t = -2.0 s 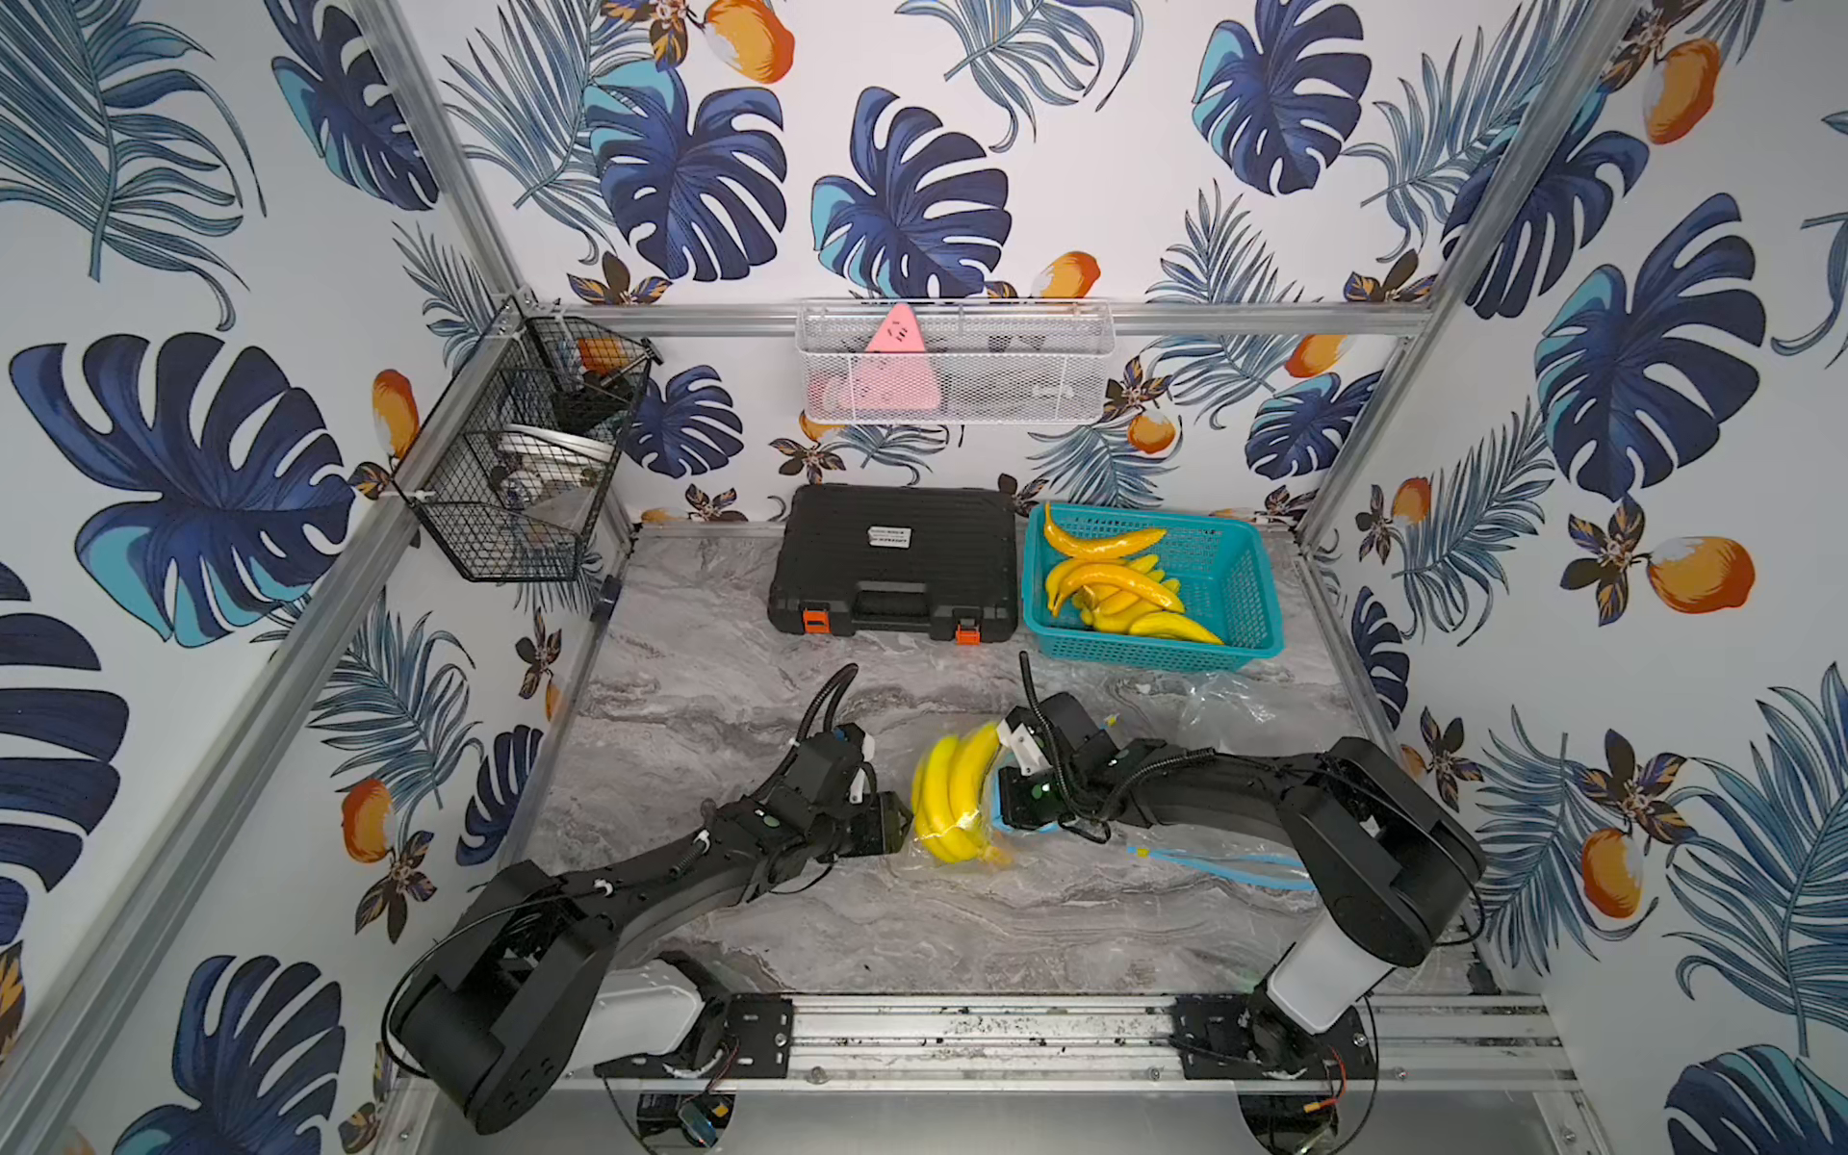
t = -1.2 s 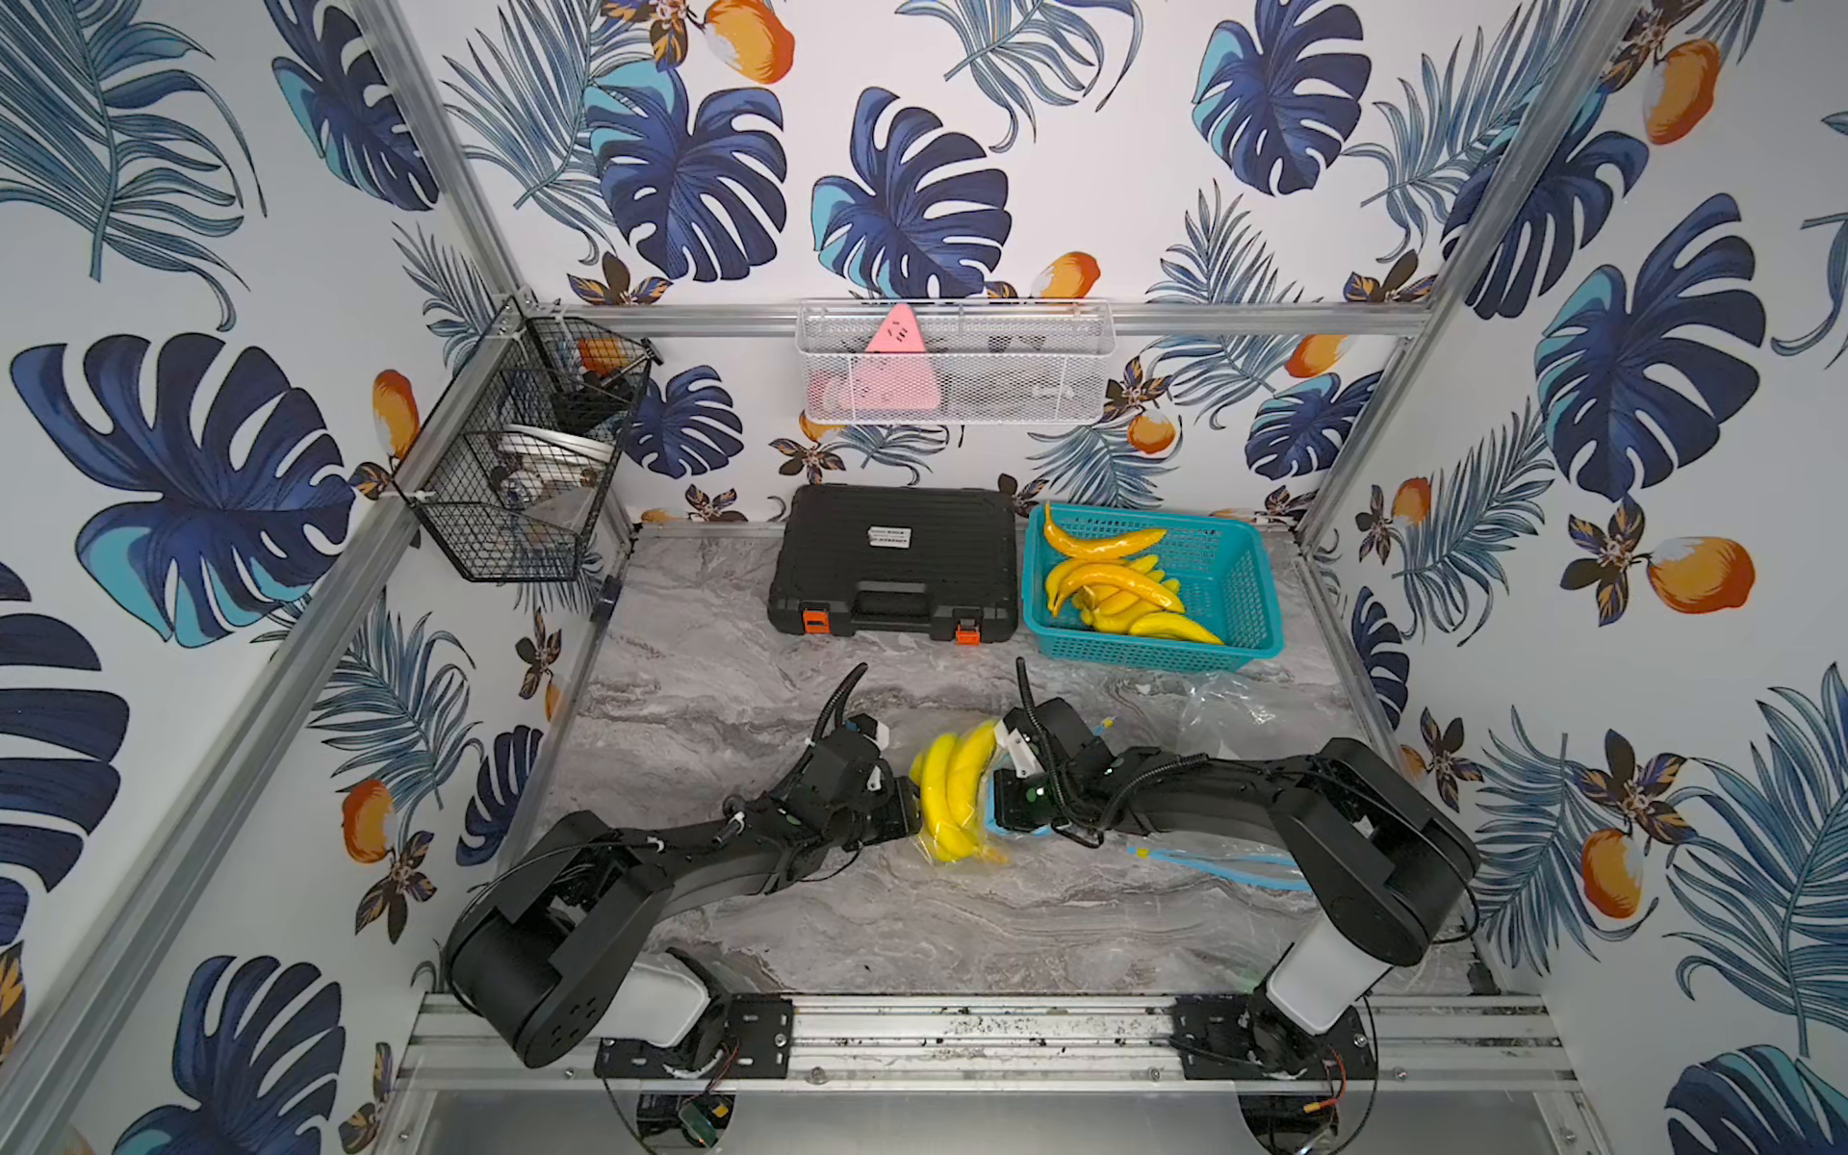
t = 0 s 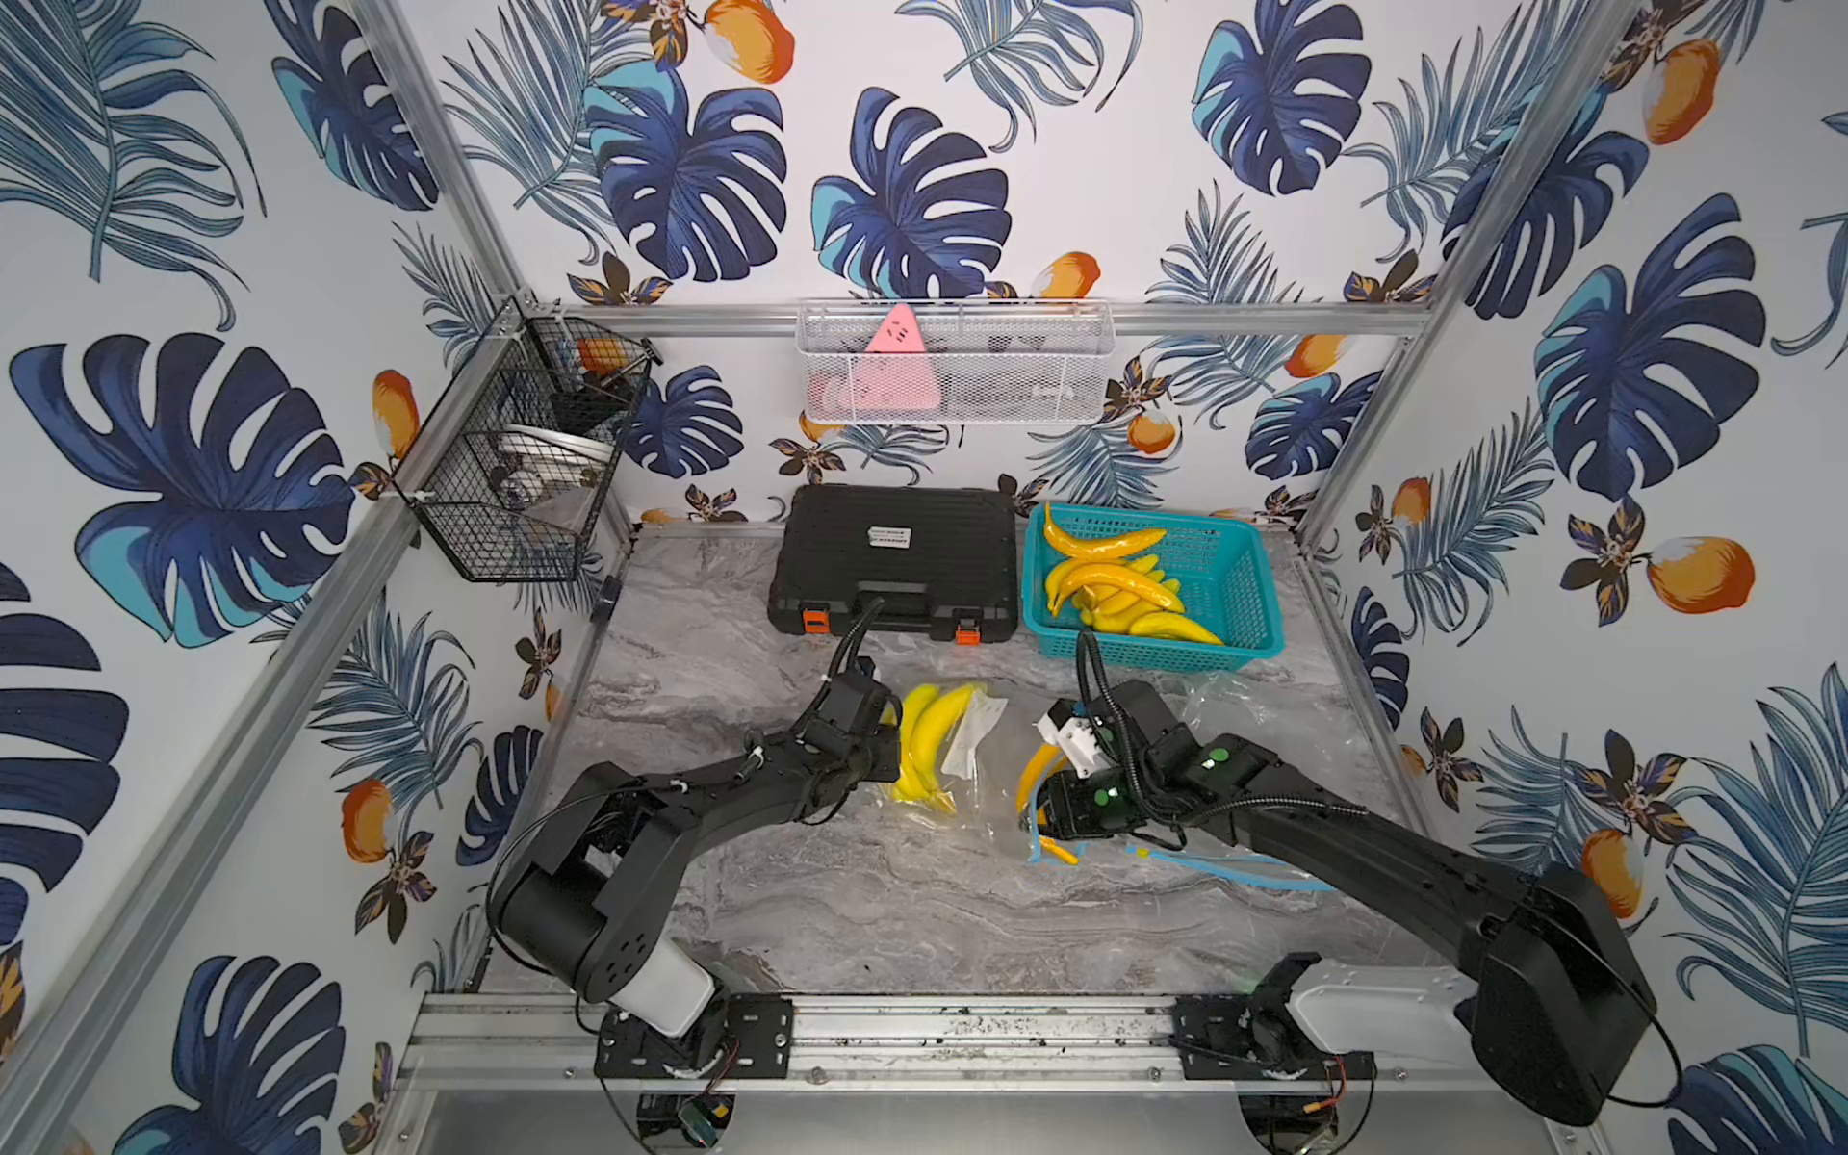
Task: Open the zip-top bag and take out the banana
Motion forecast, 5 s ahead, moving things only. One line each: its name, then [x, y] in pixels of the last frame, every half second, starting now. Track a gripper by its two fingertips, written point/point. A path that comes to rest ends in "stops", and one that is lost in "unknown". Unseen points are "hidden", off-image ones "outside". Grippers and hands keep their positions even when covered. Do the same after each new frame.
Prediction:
single orange-yellow banana: [1039, 800] [1089, 820] [1153, 676] [1168, 597] stops
robot's right gripper: [1021, 824]/[1037, 823] [1070, 842]/[1088, 841] [1132, 640]/[1151, 646] [1138, 582]/[1180, 598] [1110, 756]/[1134, 760] [1052, 795]/[1073, 794] [992, 801]/[1024, 791] [975, 781]/[1006, 767] [969, 791]/[1001, 776] [962, 784]/[988, 764] [975, 791]/[1004, 771]

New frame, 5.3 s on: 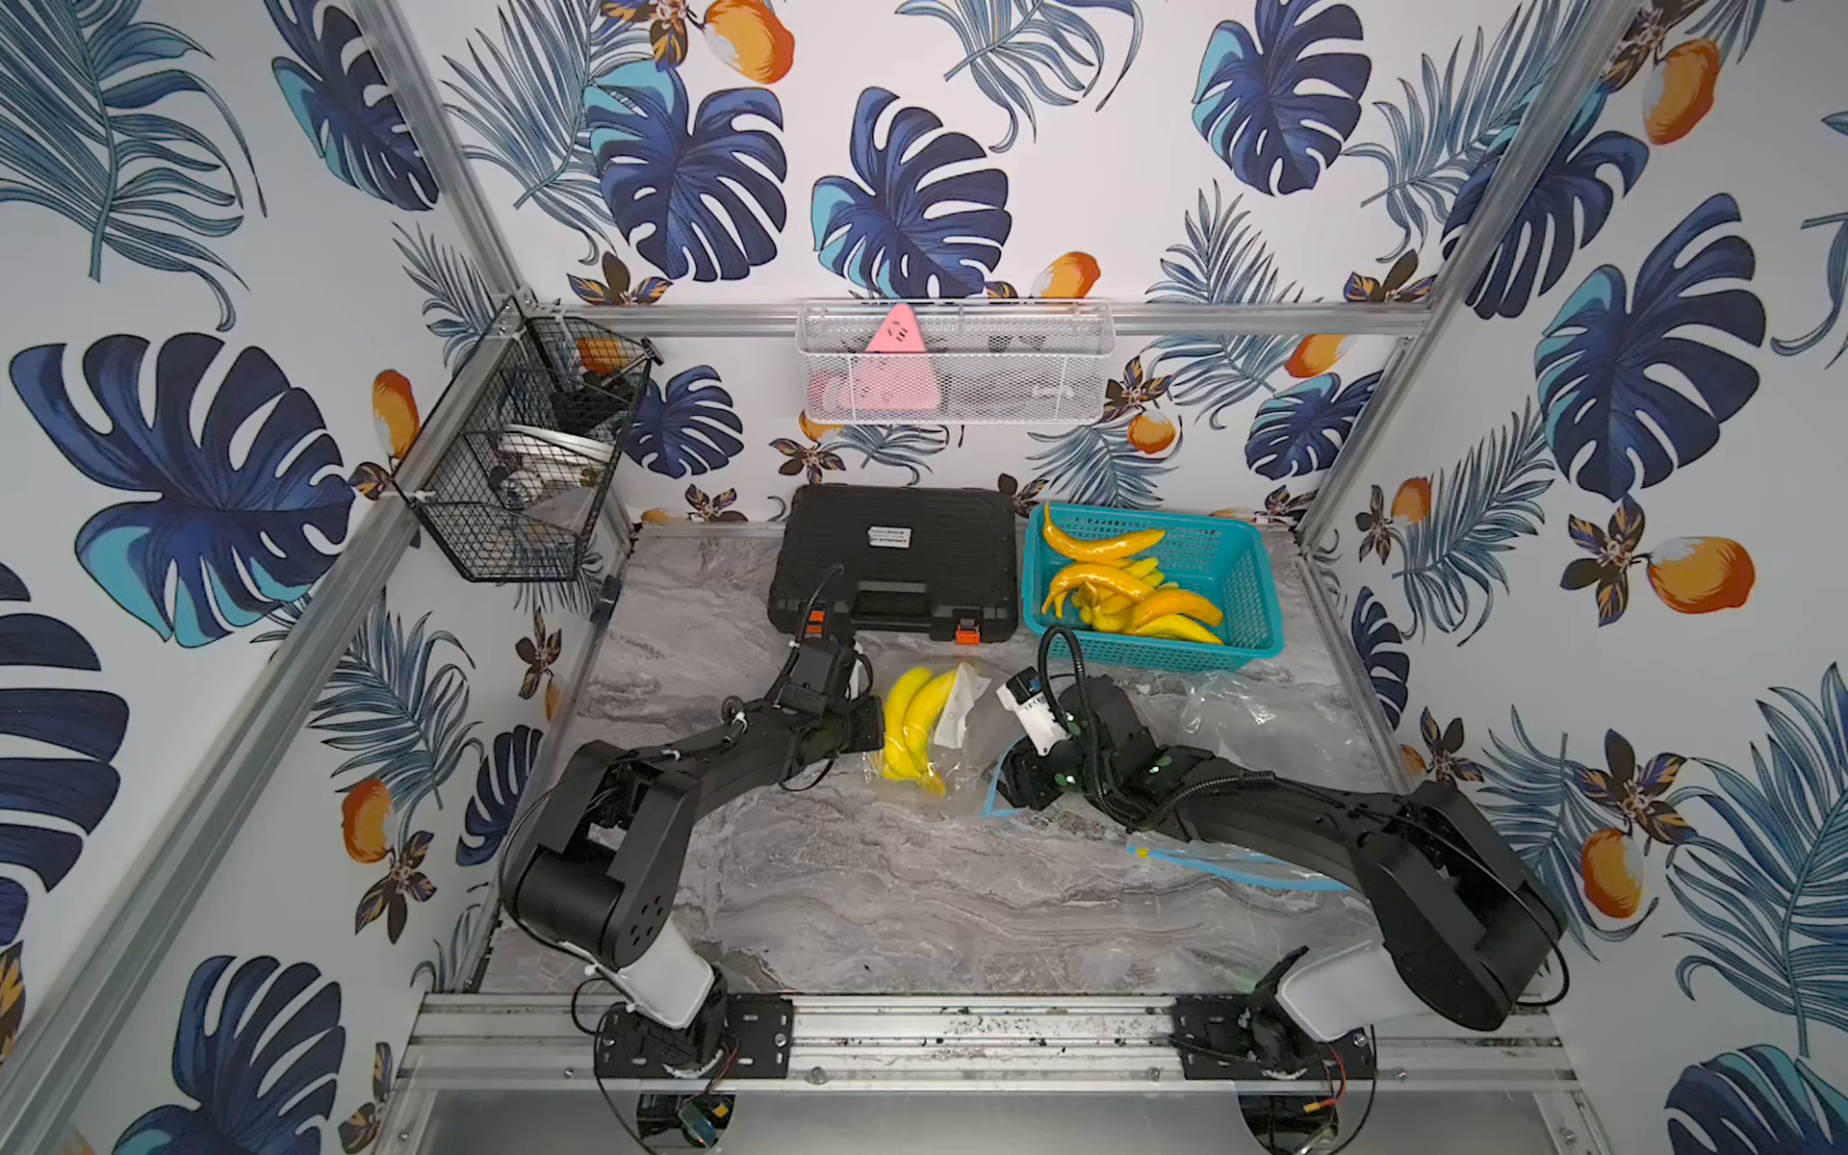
clear zip-top bag with blue seal: [947, 739] [941, 742] [935, 746] [935, 752] [935, 757] [916, 784] [913, 833] [927, 889] [938, 878] [966, 871] [983, 872]
bunch of yellow bananas: [918, 725] [912, 723] [905, 723] [899, 729] [892, 734] [862, 769] [854, 839] [872, 918] [888, 901] [925, 879] [949, 866]
robot's left gripper: [869, 722]/[879, 721] [886, 701]/[923, 711] [940, 793]/[967, 814] [945, 804]/[951, 808] [961, 817]/[963, 819] [981, 811]/[984, 813] [984, 808]/[986, 810] [820, 775]/[897, 788] [750, 895]/[807, 880] [835, 844]/[876, 834] [897, 785]/[935, 780]
robot's right gripper: [981, 771]/[1013, 749] [957, 781]/[987, 762] [950, 793]/[984, 775] [952, 799]/[987, 781] [949, 786]/[985, 769] [902, 815]/[937, 791] [890, 900]/[910, 869] [919, 852]/[939, 829] [931, 858]/[948, 835] [941, 877]/[954, 846] [956, 907]/[976, 878]

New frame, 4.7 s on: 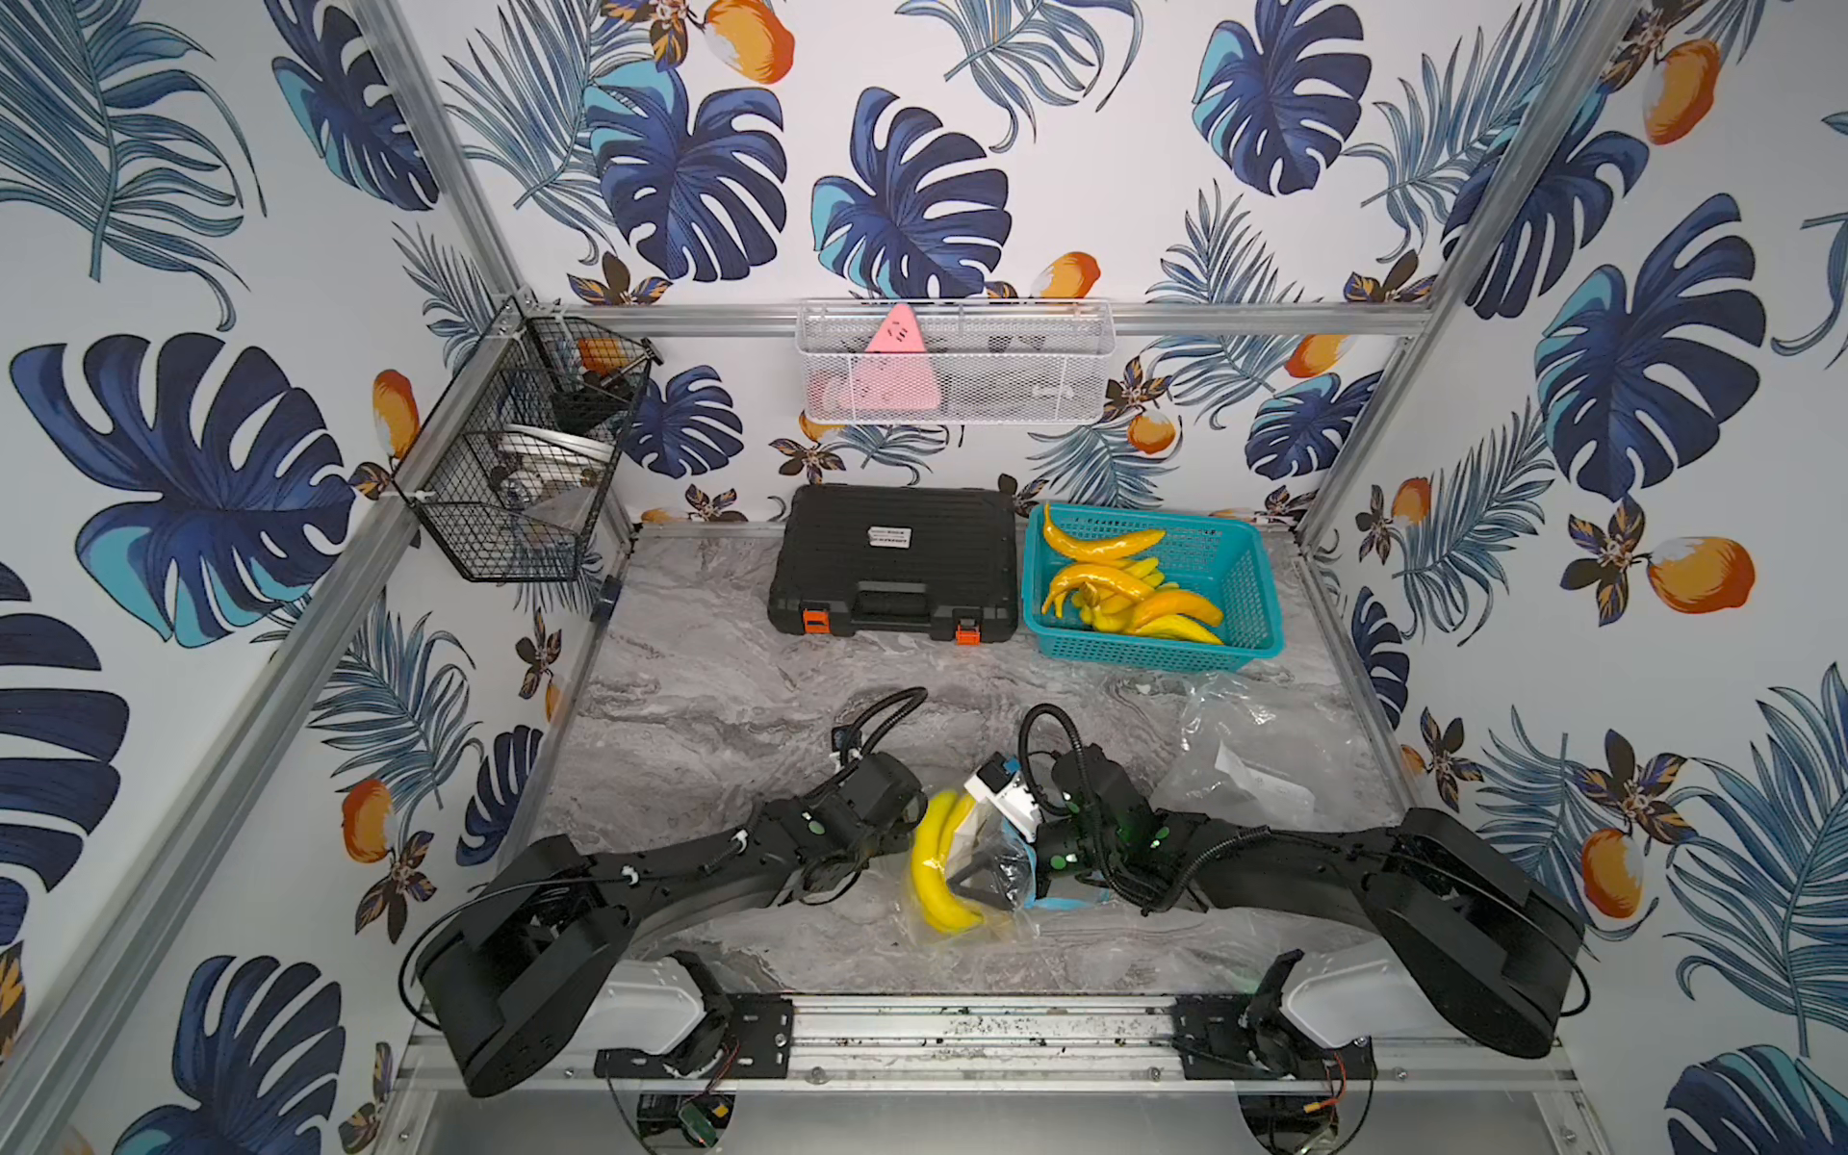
clear zip-top bag with blue seal: [982, 863] [985, 878] [970, 852] [977, 818] [976, 823] [973, 837] [971, 808] [964, 804] [957, 795] [954, 789] [946, 779]
bunch of yellow bananas: [947, 860] [950, 869] [941, 834] [949, 808] [949, 813] [947, 826] [948, 786] [944, 768] [942, 759] stops
robot's left gripper: [862, 818]/[901, 810] [908, 779]/[945, 775] [895, 772]/[941, 768] [857, 809]/[914, 807] [874, 831]/[921, 825] [914, 820]/[916, 819] [901, 754]/[903, 754] [869, 704]/[871, 704] [881, 722]/[883, 721] stops
robot's right gripper: [949, 886]/[966, 856] [950, 908]/[969, 881] [952, 874]/[963, 863] [968, 821]/[981, 812] [949, 876]/[964, 860] [949, 873]/[958, 865] [961, 834]/[969, 828] [989, 845]/[997, 838] [950, 856]/[977, 839] [935, 835]/[963, 821] [929, 822]/[937, 818]

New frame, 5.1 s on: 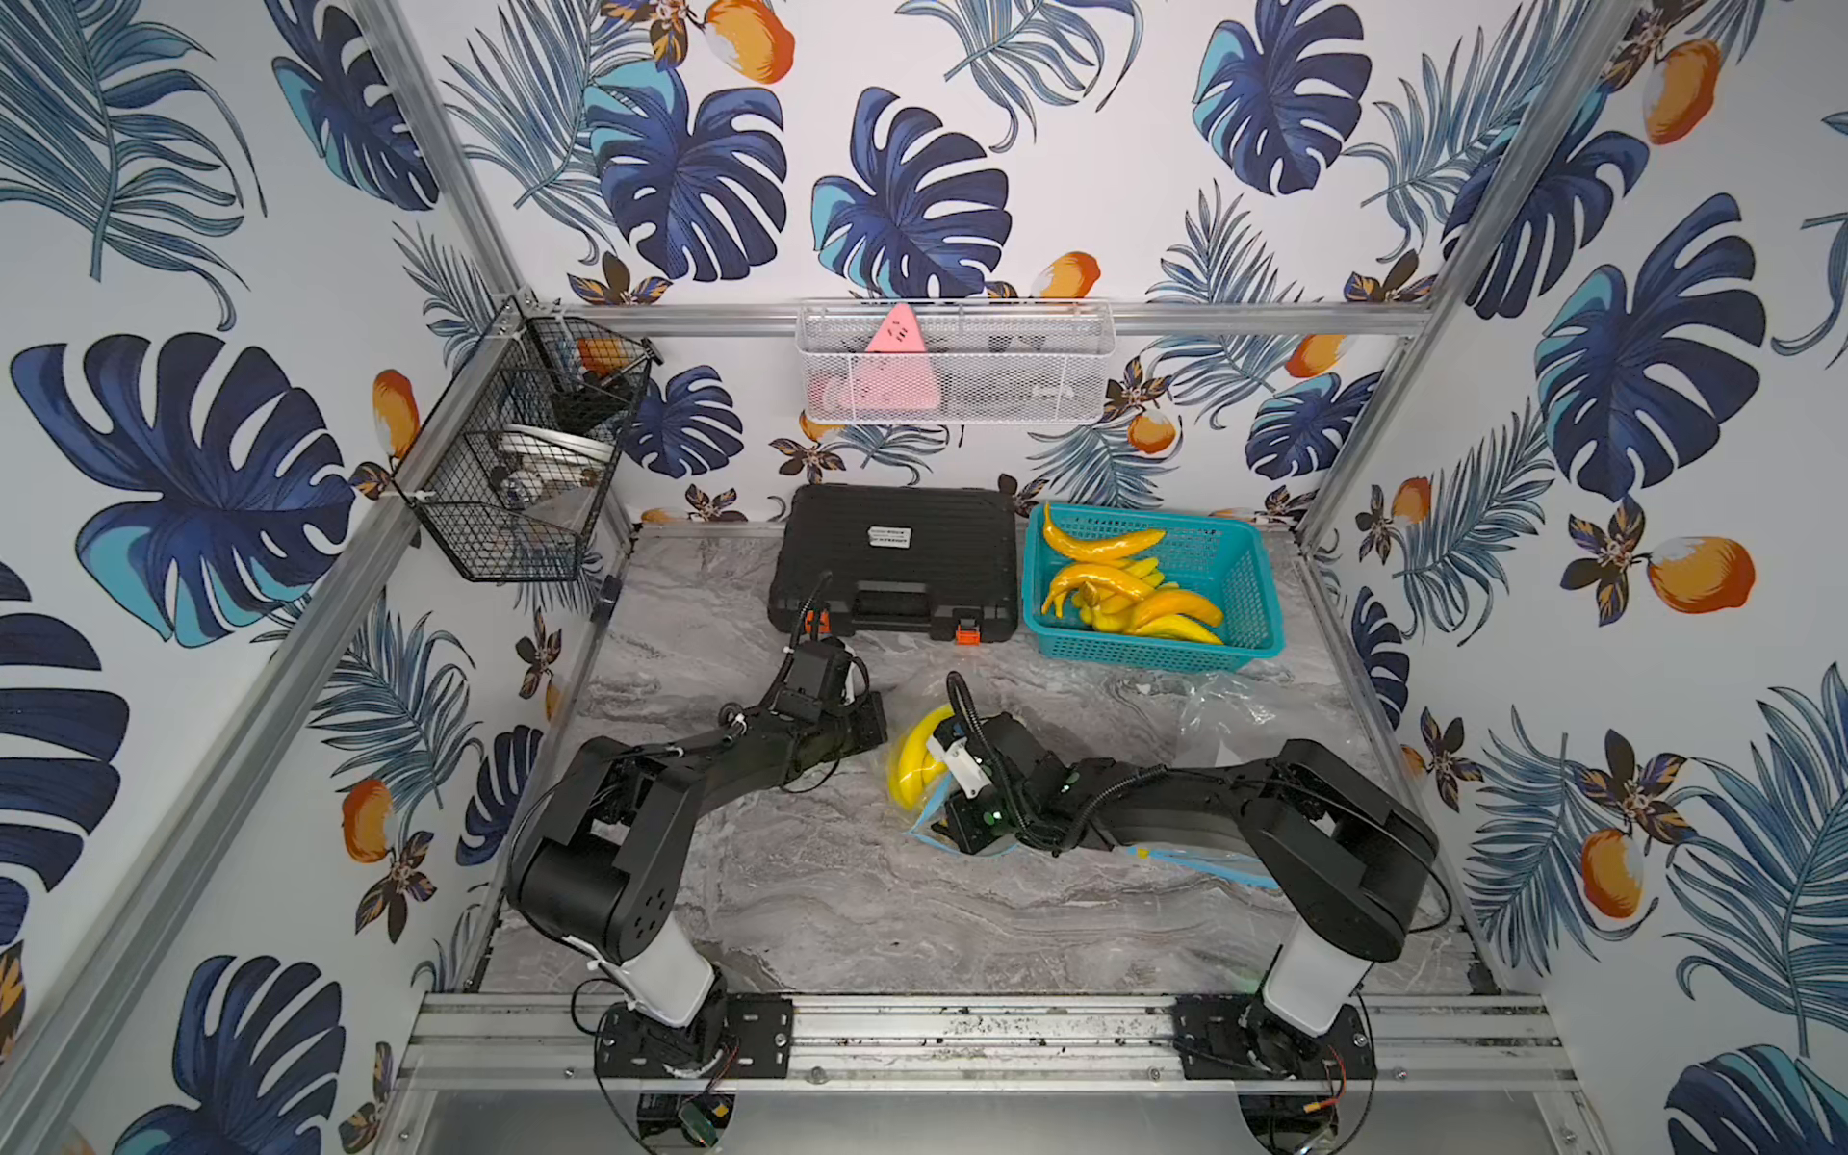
clear zip-top bag with blue seal: [944, 777] [967, 765] [973, 788] [964, 783] [964, 781] [953, 765] [925, 715] stops
bunch of yellow bananas: [930, 759] [956, 754] [964, 794] [956, 788] [956, 789] [965, 797] [1024, 787] [1118, 632] [1152, 554] [1184, 563] [1184, 563]
robot's left gripper: [882, 724]/[883, 723] [871, 717]/[873, 717] [861, 716]/[863, 715] [857, 713]/[859, 713] [861, 710]/[862, 710] [853, 704]/[855, 703] [801, 685]/[803, 685] [770, 686]/[833, 670] [780, 687]/[853, 686] [750, 684]/[821, 692] [756, 669]/[829, 678]
robot's right gripper: [934, 823]/[942, 819] [968, 815]/[976, 810] [1003, 850]/[1013, 844] [1000, 858]/[1019, 845] [983, 865]/[1014, 846] [983, 862]/[988, 857] [1044, 887]/[1049, 882] [1118, 666]/[1127, 667] [1108, 593]/[1146, 596] [1179, 682]/[1249, 693] [1195, 686]/[1262, 704]

